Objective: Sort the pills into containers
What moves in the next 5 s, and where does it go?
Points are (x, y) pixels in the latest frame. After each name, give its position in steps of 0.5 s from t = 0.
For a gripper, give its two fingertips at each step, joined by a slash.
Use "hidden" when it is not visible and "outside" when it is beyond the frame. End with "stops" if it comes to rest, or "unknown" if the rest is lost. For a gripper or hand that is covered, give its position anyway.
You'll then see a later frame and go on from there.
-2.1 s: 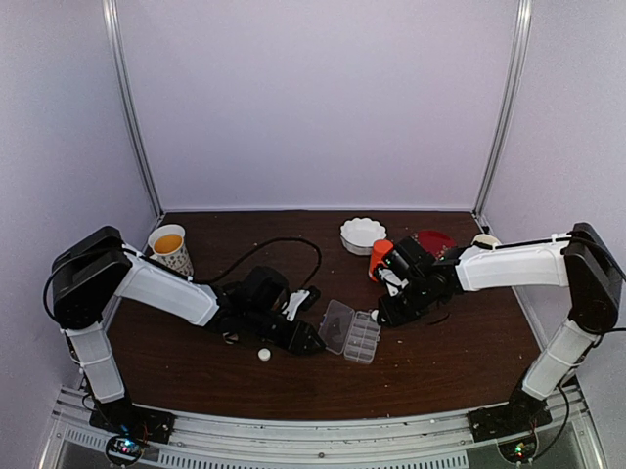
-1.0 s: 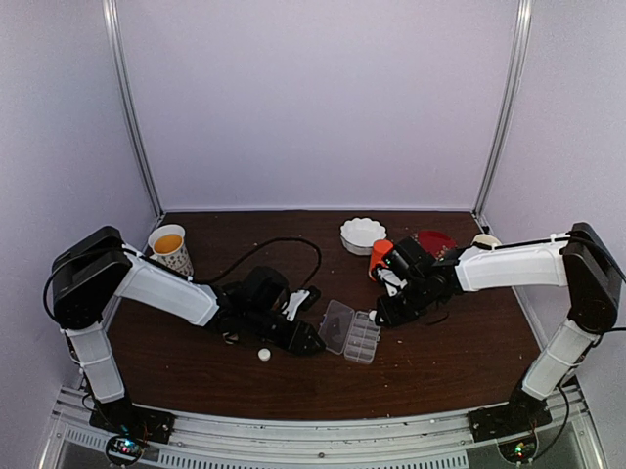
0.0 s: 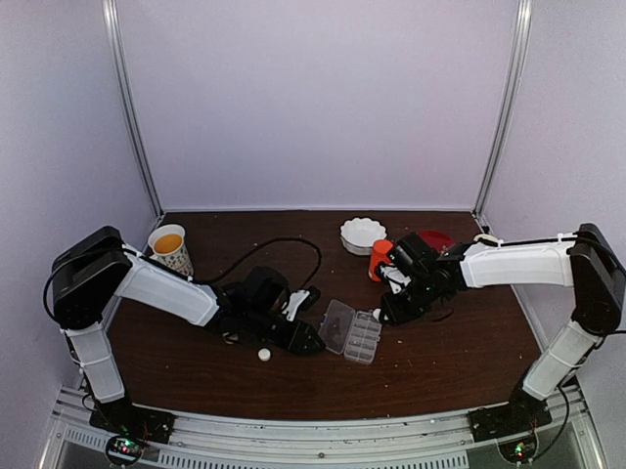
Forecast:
open white pill bottle: (382, 314) (383, 313) (383, 312) (384, 312) (384, 312) (385, 314) (386, 317) (387, 319) (392, 325) stops
robot's right gripper: (382, 320)/(391, 317) (381, 322)/(391, 319) (383, 315)/(392, 312) (382, 318)/(391, 315) (383, 323)/(392, 320) (385, 319)/(394, 316) (386, 324)/(395, 321) (387, 327)/(396, 324) (393, 335)/(402, 331) stops

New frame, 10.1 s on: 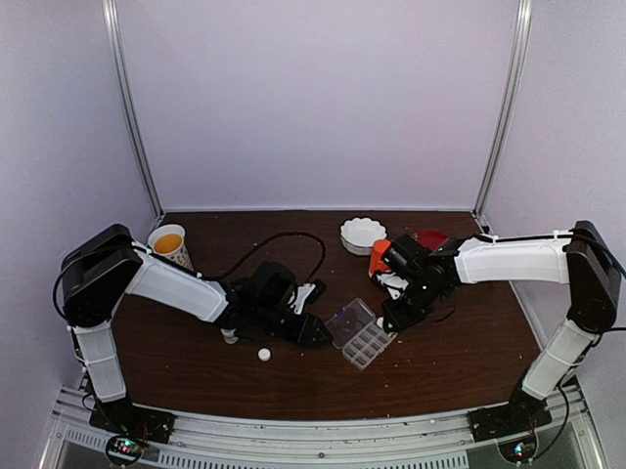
open white pill bottle: (385, 320) (384, 318) (382, 316) (383, 318) (384, 320) (384, 320) (384, 320) (384, 320) (389, 313) (397, 292) (401, 280)
robot's right gripper: (386, 329)/(395, 325) (384, 330)/(393, 325) (383, 325)/(392, 321) (384, 330)/(393, 325) (385, 330)/(393, 325) (385, 327)/(394, 322) (386, 326)/(395, 322) (385, 327)/(394, 322) (388, 322)/(397, 318) (395, 313)/(403, 308) (399, 288)/(405, 281)

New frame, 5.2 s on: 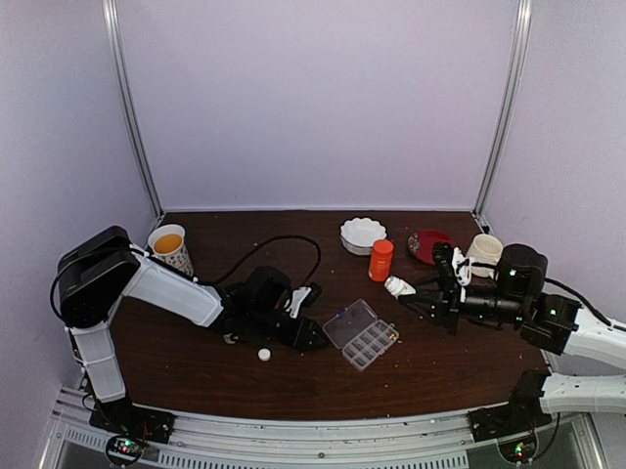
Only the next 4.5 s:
open white pill bottle: (400, 288) (401, 312) (400, 309) (390, 300) (370, 294) (354, 290) (343, 289) stops
robot's left gripper: (318, 340)/(328, 343) (319, 339)/(329, 342) (318, 339)/(328, 342) (301, 336)/(311, 340) (295, 267)/(313, 282) (317, 271)/(332, 278) (326, 289)/(336, 294) stops
robot's right gripper: (400, 300)/(403, 288) (403, 325)/(402, 308) (400, 316)/(400, 300) (393, 312)/(395, 299) (373, 303)/(375, 295) (350, 303)/(352, 296) (337, 302)/(340, 294) (336, 303)/(339, 295) (336, 307)/(339, 292) (345, 314)/(357, 273)

